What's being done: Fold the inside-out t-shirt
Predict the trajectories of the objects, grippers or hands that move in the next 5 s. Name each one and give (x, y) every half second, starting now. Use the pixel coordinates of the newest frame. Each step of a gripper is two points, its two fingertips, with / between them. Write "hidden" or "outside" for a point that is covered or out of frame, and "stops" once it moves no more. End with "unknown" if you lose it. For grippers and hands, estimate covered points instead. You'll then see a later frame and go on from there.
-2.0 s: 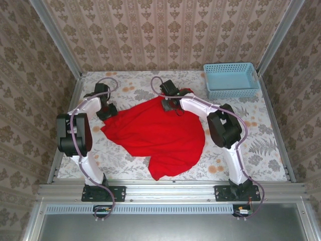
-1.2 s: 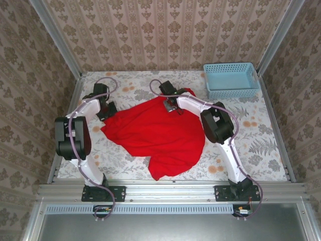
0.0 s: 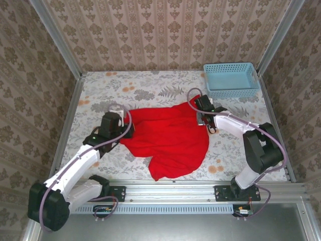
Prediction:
red t-shirt: (168, 138) (168, 138) (168, 138) (168, 138) (167, 138) (167, 138) (166, 134) (165, 129) (165, 125) (170, 123) (157, 127)
robot's left gripper: (129, 126)/(132, 126) (118, 140)/(128, 135) (124, 142)/(132, 137) (126, 136)/(132, 132) (126, 128)/(127, 128) (122, 126)/(123, 125) (119, 121)/(119, 121) (95, 92)/(96, 91) (77, 94)/(77, 94) (79, 79)/(79, 79) (103, 87)/(103, 87)
robot's right gripper: (206, 117)/(206, 117) (206, 116)/(206, 116) (205, 116)/(205, 116) (205, 116)/(205, 116) (203, 117)/(204, 117) (198, 116)/(202, 115) (203, 116)/(204, 116) (231, 79)/(232, 79) (260, 76)/(260, 76) (268, 44)/(269, 44) (198, 50)/(199, 50)

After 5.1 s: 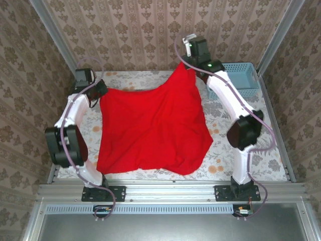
red t-shirt: (154, 128) (150, 122) (148, 119) (145, 115) (170, 93) (180, 109) (162, 124) (156, 124) (154, 123) (154, 128) (155, 130)
robot's left gripper: (104, 89)/(104, 89) (101, 86)/(101, 86) (100, 86)/(100, 86) (93, 81)/(93, 80) (60, 72)/(60, 72) (54, 58)/(55, 58) (94, 81)/(94, 81) (102, 85)/(102, 85) (98, 83)/(98, 83) (96, 95)/(96, 95) (97, 104)/(97, 104)
robot's right gripper: (191, 54)/(192, 53) (182, 56)/(182, 56) (184, 61)/(184, 61) (194, 60)/(194, 60) (279, 44)/(279, 43) (306, 4)/(307, 4) (201, 26)/(202, 26) (185, 53)/(186, 53) (185, 60)/(185, 60) (191, 83)/(191, 83) (201, 101)/(201, 101)

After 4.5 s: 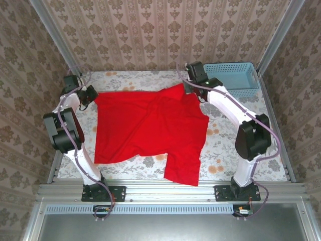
red t-shirt: (154, 128) (155, 130) (156, 132) (156, 132) (156, 132) (155, 130) (156, 120) stops
robot's left gripper: (96, 95)/(96, 95) (97, 104)/(97, 104) (91, 120)/(99, 113) (106, 107)/(114, 102) (103, 115)/(109, 108) (103, 112)/(109, 105) (103, 103)/(110, 95) (92, 114)/(105, 104) (96, 150)/(106, 141) (100, 144)/(103, 141) (104, 143)/(104, 143)
robot's right gripper: (191, 83)/(191, 83) (201, 101)/(201, 101) (197, 117)/(205, 117) (180, 93)/(189, 93) (183, 95)/(190, 97) (187, 92)/(193, 95) (189, 83)/(196, 86) (193, 87)/(202, 89) (197, 126)/(207, 127) (194, 141)/(204, 141) (191, 158)/(201, 157)

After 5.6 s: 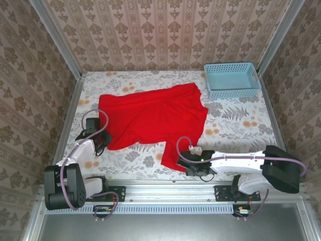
red t-shirt: (156, 120) (156, 120) (157, 120) (155, 116) (154, 112) (156, 109) (155, 109) stops
robot's left gripper: (106, 141)/(106, 141) (106, 140)/(106, 139) (105, 143)/(105, 143) (101, 135)/(101, 135) (99, 122)/(99, 122) (98, 112)/(98, 111) (97, 112)/(98, 111) (93, 114)/(98, 109) (105, 112)/(111, 108) (102, 117)/(108, 111) (102, 118)/(108, 112)
robot's right gripper: (189, 169)/(199, 168) (189, 167)/(189, 167) (200, 157)/(201, 157) (197, 123)/(198, 123) (192, 93)/(193, 93) (188, 82)/(189, 82) (187, 82)/(187, 82) (184, 80)/(192, 79) (186, 95)/(196, 95) (185, 100)/(201, 101) (184, 100)/(196, 101)

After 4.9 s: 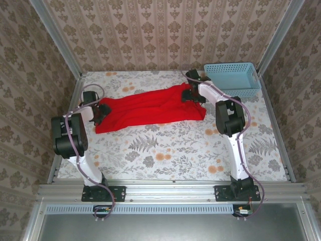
red t-shirt: (154, 107) (151, 108) (157, 116) (162, 116) (167, 116) (166, 117) (156, 121) (148, 124) (149, 124) (150, 124) (152, 128)
robot's left gripper: (102, 118)/(108, 111) (101, 121)/(107, 115) (104, 127)/(111, 120) (103, 132)/(110, 126) (126, 135)/(130, 133) (125, 140)/(128, 138) (126, 141)/(128, 139) (126, 141)/(128, 140) (124, 142)/(127, 140) (122, 133)/(132, 130) (127, 131)/(132, 129)
robot's right gripper: (185, 101)/(198, 101) (185, 101)/(186, 101) (196, 107)/(197, 107) (196, 100)/(197, 100) (203, 88)/(203, 88) (179, 94)/(180, 94) (148, 111)/(148, 110) (140, 107)/(140, 107) (133, 115)/(140, 111) (153, 104)/(164, 100) (158, 104)/(165, 102)

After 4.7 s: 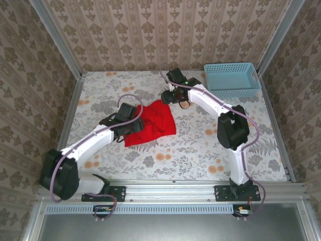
red t-shirt: (150, 124) (153, 131) (155, 137) (157, 141) (157, 141) (157, 141) (156, 139) (155, 136) (155, 136) stops
robot's left gripper: (130, 127)/(140, 124) (121, 133)/(124, 132) (126, 129)/(131, 128) (128, 131)/(140, 131) (136, 136)/(143, 137) (132, 132)/(132, 132) (124, 129)/(124, 129) (125, 127)/(126, 126) (116, 125)/(122, 120) (123, 131)/(131, 127) (121, 122)/(125, 119)
robot's right gripper: (164, 101)/(174, 99) (161, 108)/(167, 107) (175, 143)/(182, 142) (164, 129)/(175, 126) (163, 123)/(169, 122) (162, 117)/(162, 116) (162, 104)/(162, 104) (158, 99)/(158, 99) (160, 106)/(169, 102) (160, 108)/(163, 106) (160, 99)/(161, 99)

